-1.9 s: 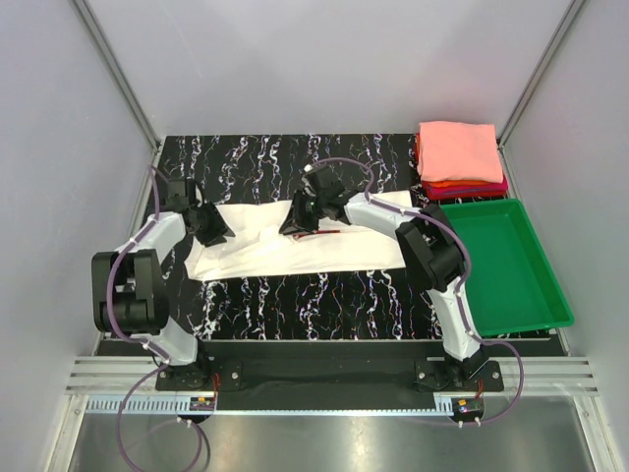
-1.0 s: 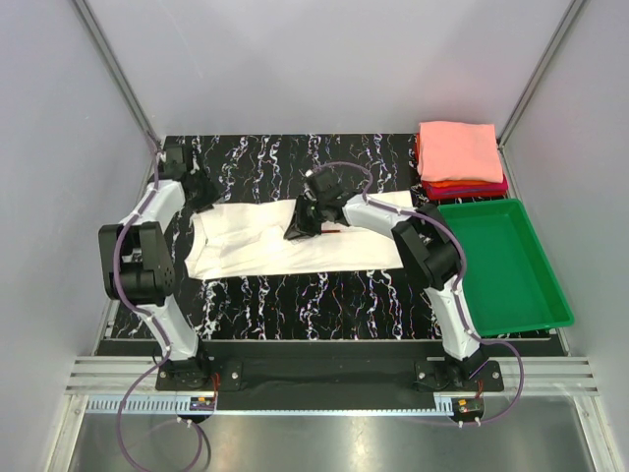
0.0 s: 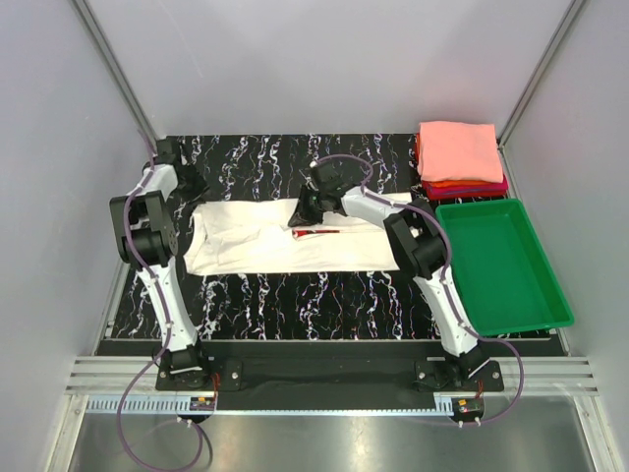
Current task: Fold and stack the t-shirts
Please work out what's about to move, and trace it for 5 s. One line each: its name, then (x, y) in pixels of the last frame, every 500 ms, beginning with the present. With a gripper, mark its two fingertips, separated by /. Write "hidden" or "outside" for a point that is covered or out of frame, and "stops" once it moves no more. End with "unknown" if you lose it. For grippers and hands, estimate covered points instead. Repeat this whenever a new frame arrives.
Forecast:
white t-shirt with red print: (303, 237) (303, 237) (303, 237) (304, 235) (305, 227) (308, 217) (309, 216) stops
robot's left gripper: (204, 202)/(211, 196) (208, 181)/(214, 175) (236, 226)/(243, 222) (229, 213)/(229, 213) (232, 193)/(232, 193) (260, 158)/(260, 158) (214, 153)/(216, 152) (211, 206)/(212, 206) (209, 205)/(210, 205) (209, 187)/(210, 186) (248, 178)/(251, 176)
robot's right gripper: (291, 224)/(292, 225) (310, 205)/(313, 206) (329, 230)/(332, 231) (337, 226)/(340, 227) (339, 227)/(342, 228) (346, 208)/(349, 209) (371, 245)/(376, 246) (383, 260)/(386, 261) (386, 277)/(389, 277) (384, 264)/(390, 266) (398, 250)/(402, 251)

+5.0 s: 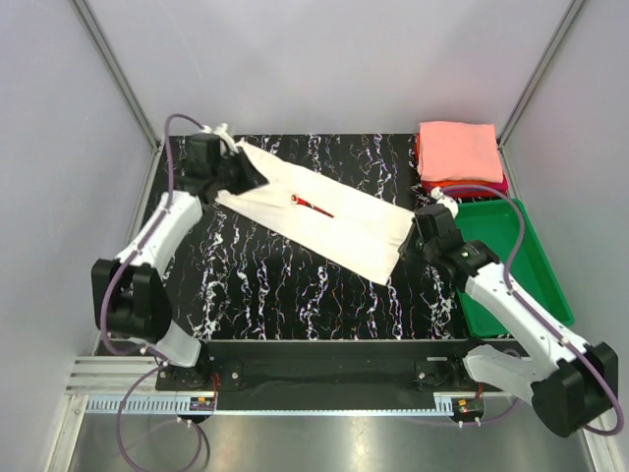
white t-shirt with red print: (310, 211) (310, 211) (310, 211) (310, 211) (309, 219) (305, 234) stops
robot's left gripper: (265, 182)/(267, 181) (372, 263)/(372, 263) (382, 269)/(382, 269) (382, 280)/(382, 280) (369, 299)/(369, 299) (340, 324)/(340, 324) (331, 328)/(331, 328) (331, 329)/(331, 329) (328, 291)/(335, 292) (266, 206)/(272, 204) (264, 204)/(270, 202)
robot's right gripper: (401, 249)/(404, 250) (415, 245)/(415, 245) (415, 248)/(415, 248) (415, 248)/(415, 248) (413, 249)/(413, 249) (398, 260)/(398, 260) (398, 264)/(398, 264) (398, 275)/(398, 275) (396, 265)/(396, 265) (376, 247)/(376, 247) (377, 251)/(377, 251)

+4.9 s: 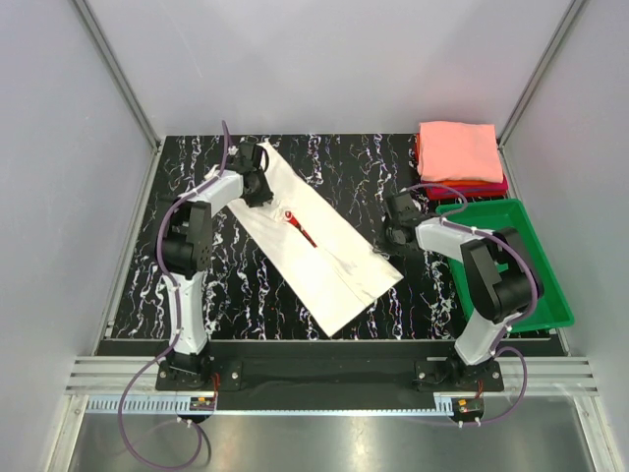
white t-shirt with red print: (303, 237) (317, 237) (332, 238) (347, 240) (356, 241) (349, 237) (341, 233) (341, 233) (341, 233) (338, 235) (336, 236)
robot's left gripper: (263, 204)/(269, 202) (277, 197)/(283, 194) (324, 196)/(329, 195) (330, 187)/(336, 185) (339, 217)/(344, 216) (322, 246)/(327, 246) (307, 252)/(315, 250) (280, 312)/(293, 311) (294, 321)/(301, 320) (291, 323)/(291, 323) (278, 320)/(287, 320)
robot's right gripper: (376, 250)/(376, 250) (384, 250)/(384, 250) (392, 237)/(392, 237) (395, 235)/(395, 235) (397, 239)/(397, 239) (398, 238)/(398, 238) (389, 264)/(391, 265) (386, 306)/(394, 311) (386, 310)/(394, 315) (384, 310)/(393, 316) (381, 324)/(389, 328)

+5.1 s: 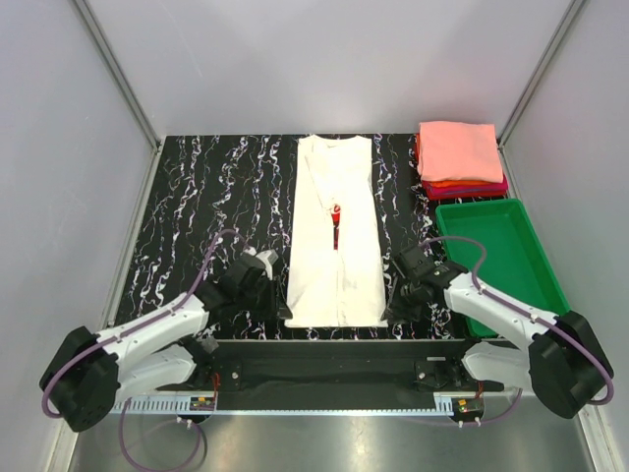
white t-shirt with red print: (336, 236) (336, 236) (336, 236) (336, 236) (336, 236) (336, 236) (336, 236) (336, 236) (336, 236) (336, 230) (336, 219)
robot's left gripper: (287, 316)/(291, 315) (299, 323)/(301, 323) (303, 304)/(310, 304) (321, 313)/(330, 314) (326, 301)/(336, 303) (337, 295)/(347, 296) (293, 306)/(304, 307) (279, 321)/(289, 321) (288, 323)/(288, 323) (303, 303)/(303, 303) (308, 251)/(308, 251)
robot's right gripper: (383, 318)/(387, 320) (382, 316)/(383, 316) (384, 313)/(389, 315) (385, 313)/(393, 315) (386, 317)/(392, 319) (382, 320)/(387, 321) (383, 321)/(383, 321) (383, 319)/(383, 319) (384, 318)/(384, 318) (380, 307)/(380, 307) (374, 264)/(374, 264)

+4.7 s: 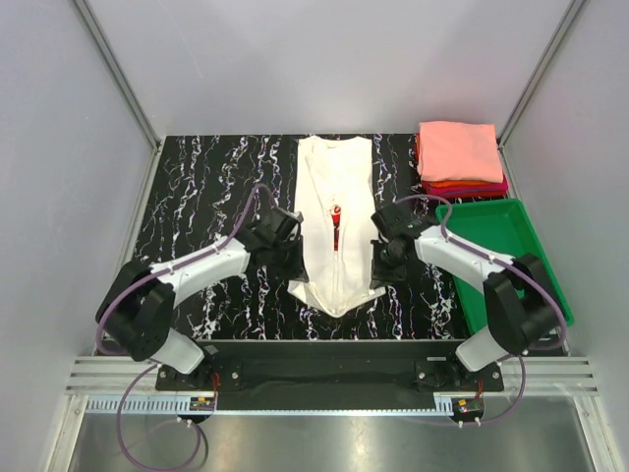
white t-shirt with red print: (336, 225) (336, 213) (336, 201) (336, 196) (336, 193) stops
robot's left gripper: (308, 279)/(308, 279) (307, 225)/(307, 225) (302, 198)/(302, 198) (299, 186)/(299, 186) (297, 182)/(299, 181) (297, 188)/(301, 186) (301, 189)/(304, 188) (296, 185)/(303, 182) (282, 212)/(292, 208) (287, 249)/(298, 245) (293, 246)/(293, 246)
robot's right gripper: (373, 287)/(373, 287) (372, 239)/(372, 239) (375, 208)/(375, 208) (373, 193)/(373, 193) (368, 183)/(374, 183) (372, 191)/(375, 191) (369, 192)/(372, 193) (372, 186)/(380, 188) (376, 219)/(389, 223) (377, 242)/(389, 247) (380, 242)/(383, 243)

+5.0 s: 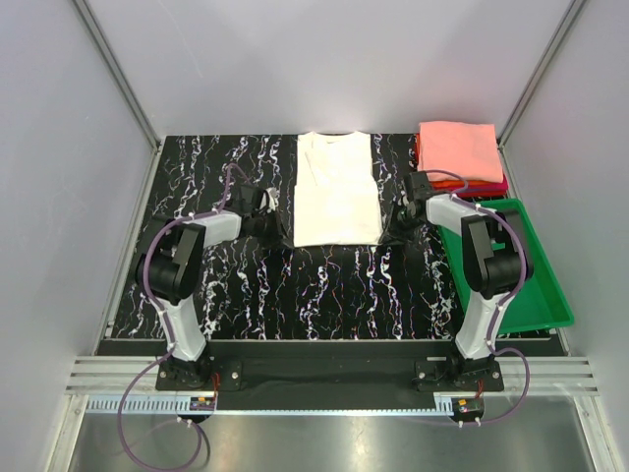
white t-shirt with red print: (337, 191) (345, 205) (350, 212) (351, 214) (345, 227) (343, 223) (344, 214) (340, 197) (333, 188) stops
robot's left gripper: (294, 246)/(294, 246) (287, 264)/(288, 264) (292, 268)/(301, 265) (301, 263)/(305, 261) (301, 277)/(301, 277) (299, 287)/(299, 287) (305, 208)/(305, 208) (307, 166)/(307, 166) (288, 148)/(292, 143) (282, 175)/(288, 170) (287, 200)/(294, 197)
robot's right gripper: (381, 243)/(382, 243) (388, 264)/(388, 264) (389, 274)/(389, 274) (390, 274)/(390, 274) (395, 283)/(395, 283) (394, 288)/(394, 288) (392, 218)/(392, 218) (386, 175)/(386, 175) (370, 154)/(380, 158) (370, 179)/(381, 183) (360, 202)/(370, 205)

